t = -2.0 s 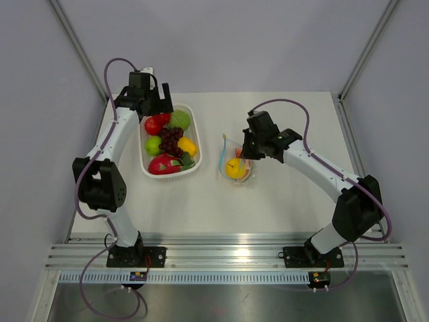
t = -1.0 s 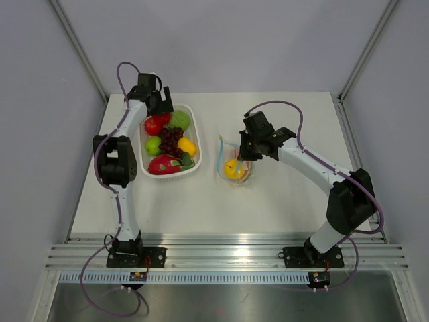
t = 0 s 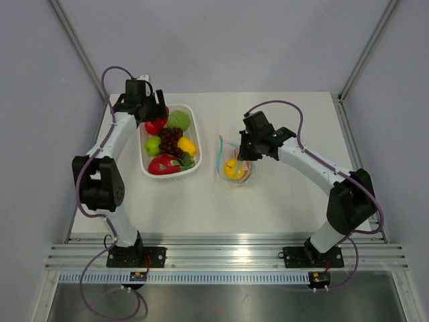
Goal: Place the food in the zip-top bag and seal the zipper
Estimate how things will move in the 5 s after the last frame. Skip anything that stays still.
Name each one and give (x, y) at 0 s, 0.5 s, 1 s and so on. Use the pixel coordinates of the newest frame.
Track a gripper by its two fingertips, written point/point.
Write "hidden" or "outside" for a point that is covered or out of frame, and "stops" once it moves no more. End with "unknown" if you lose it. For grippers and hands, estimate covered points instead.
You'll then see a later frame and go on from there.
red bell pepper: (160, 116) (181, 144) (187, 154) stops
red apple: (153, 126) (153, 126) (153, 126) hidden hidden hidden hidden (154, 126) (154, 124) (150, 114) (164, 125)
clear zip-top bag with blue zipper: (235, 162) (229, 160) (217, 157) (221, 158) (229, 158) stops
yellow fruit: (234, 169) (229, 167) (215, 162) (220, 164) (229, 165) stops
watermelon slice: (242, 166) (236, 163) (223, 159) (226, 160) (235, 163) stops
robot's left gripper: (150, 118)/(167, 114) (167, 130)/(182, 129) (174, 147)/(185, 146) (175, 153)/(193, 153) (172, 150)/(191, 150) (156, 133)/(176, 130) (146, 126)/(166, 121) (143, 124)/(162, 117) (147, 125)/(161, 121) (139, 110)/(154, 105) (147, 124)/(164, 119)
robot's right gripper: (239, 158)/(239, 158) (232, 152)/(232, 152) (217, 146)/(217, 146) (227, 152)/(227, 152) (235, 153)/(235, 153) (235, 153)/(235, 153) (235, 155)/(235, 155) stops

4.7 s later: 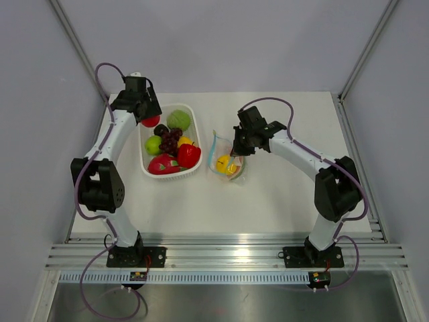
red apple: (150, 118) (173, 130) (197, 140) (216, 148) (218, 155) (216, 167) (214, 168) (212, 167) (211, 166) (216, 162) (223, 157)
yellow fruit: (227, 165) (227, 163) (227, 162) (227, 164) (228, 168) (231, 172) (230, 172) (228, 172) (226, 172) (226, 173) (228, 175)
robot's left gripper: (140, 117)/(156, 112) (155, 125)/(171, 122) (190, 139)/(204, 138) (210, 146)/(222, 144) (212, 153)/(224, 151) (206, 159)/(225, 157) (204, 150)/(222, 150) (193, 157)/(204, 156) (193, 168)/(193, 168) (199, 174)/(199, 174) (212, 157)/(212, 157)

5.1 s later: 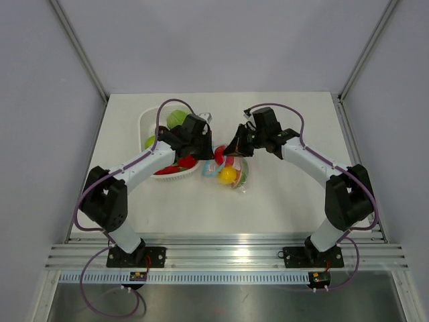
clear zip-top bag with blue zipper: (227, 168) (225, 167) (219, 167) (223, 166) (228, 162) (233, 162) stops
yellow fruit: (227, 175) (224, 174) (217, 174) (223, 174) (229, 171) (236, 170) (236, 170) (235, 170) (238, 168) stops
watermelon slice: (239, 173) (236, 173) (228, 174) (235, 174) (237, 168) stops
robot's left gripper: (214, 157)/(214, 157) (209, 151)/(219, 151) (198, 153)/(214, 155) (206, 162)/(206, 162) (214, 161)/(214, 161) (222, 158)/(222, 158) (223, 158)/(223, 158) (223, 157)/(223, 157) (214, 154)/(229, 152) (192, 140)/(208, 152) (195, 146)/(202, 161)
robot's right gripper: (224, 154)/(224, 154) (223, 154)/(223, 154) (223, 152)/(223, 152) (224, 153)/(224, 153) (235, 148)/(235, 148) (248, 158)/(261, 156) (252, 176)/(263, 167) (244, 172)/(250, 166) (246, 163)/(246, 163) (252, 158)/(252, 158) (252, 163)/(252, 163)

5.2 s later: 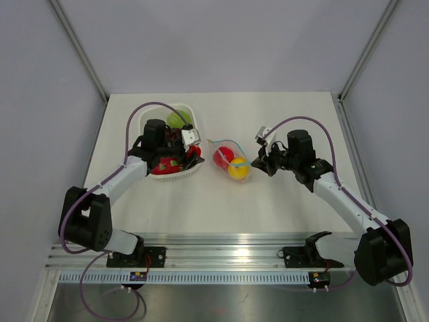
red apple: (224, 158) (224, 158) (224, 158) (224, 160) (224, 162) (222, 163) (221, 164) (220, 164) (219, 165) stops
robot's left gripper: (199, 144)/(204, 159) (207, 135)/(210, 149) (211, 141)/(211, 149) (214, 150)/(214, 150) (213, 153)/(213, 153) (211, 156)/(211, 156) (211, 155)/(211, 155) (211, 156)/(211, 156) (210, 154)/(211, 158) (209, 157)/(209, 158) (210, 157)/(210, 157)
robot's right gripper: (252, 163)/(252, 163) (252, 164)/(252, 164) (252, 164)/(252, 164) (252, 164)/(252, 164) (249, 154)/(254, 145) (223, 160)/(227, 148) (218, 159)/(222, 148) (213, 156)/(215, 147) (213, 154)/(213, 154) (214, 157)/(214, 157) (213, 159)/(213, 155)

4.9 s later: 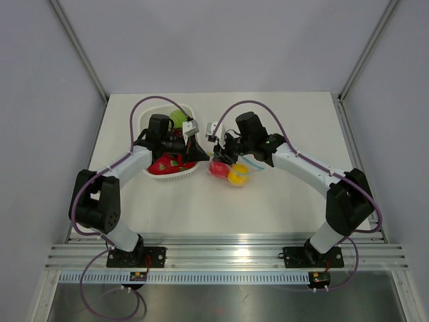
red apple: (220, 168) (219, 167) (219, 167) (219, 168) (219, 168) (221, 172) (223, 171) (225, 172) (231, 170) (240, 152) (251, 136)
clear zip-top bag with blue zipper: (234, 168) (233, 168) (233, 167) (233, 168) (233, 168) (234, 175) (234, 173) (234, 174) (237, 172) (246, 150) (252, 144)
yellow fruit: (238, 174) (238, 174) (237, 173) (237, 174) (237, 174) (239, 182) (241, 180) (242, 182) (247, 179) (259, 152) (262, 149)
watermelon slice: hidden hidden hidden hidden hidden hidden (237, 181) (238, 185) (243, 184) (257, 157) (262, 140)
robot's left gripper: (210, 158)/(210, 158) (210, 156)/(210, 156) (210, 157)/(210, 157) (210, 157)/(210, 157) (209, 157)/(209, 157) (209, 159)/(209, 159) (208, 157)/(208, 157) (206, 147)/(206, 147) (203, 135)/(203, 135) (206, 114)/(206, 114) (183, 102)/(201, 111)
robot's right gripper: (213, 160)/(214, 155) (207, 155)/(207, 151) (206, 155)/(207, 150) (208, 156)/(208, 152) (208, 154)/(208, 154) (222, 162)/(222, 162) (237, 167)/(237, 166) (253, 174)/(253, 173) (259, 176)/(259, 175) (269, 131)/(269, 131) (268, 146)/(278, 139)

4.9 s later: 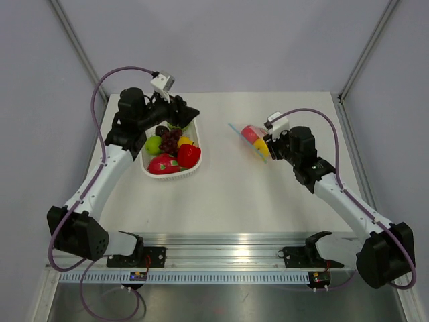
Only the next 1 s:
clear zip-top bag with blue zipper: (252, 142) (250, 151) (251, 151)
robot's left gripper: (187, 103)/(199, 111) (176, 118)/(195, 123) (159, 144)/(180, 147)
robot's right gripper: (268, 143)/(276, 138) (275, 126)/(298, 125) (283, 143)/(306, 150)

